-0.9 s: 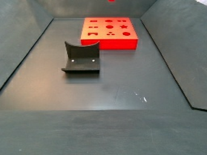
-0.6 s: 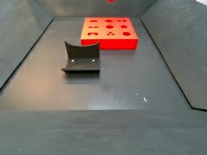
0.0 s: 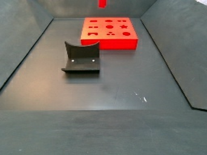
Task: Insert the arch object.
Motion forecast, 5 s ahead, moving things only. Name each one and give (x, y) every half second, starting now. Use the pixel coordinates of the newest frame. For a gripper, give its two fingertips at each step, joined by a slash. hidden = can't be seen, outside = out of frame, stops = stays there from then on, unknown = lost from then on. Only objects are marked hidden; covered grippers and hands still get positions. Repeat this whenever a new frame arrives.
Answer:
red arch-shaped peg: (102, 4) (96, 7) (93, 10) (96, 10) (92, 11) (88, 13) (85, 14) (86, 14) (88, 15) (91, 17) (92, 18)

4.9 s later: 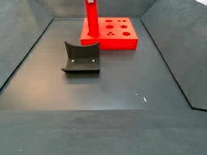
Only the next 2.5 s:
robot gripper: (91, 2)/(91, 1) (90, 3)/(90, 1) (89, 3)/(90, 1) (90, 6)/(90, 4) (90, 10)/(91, 8) (90, 17)/(91, 15)

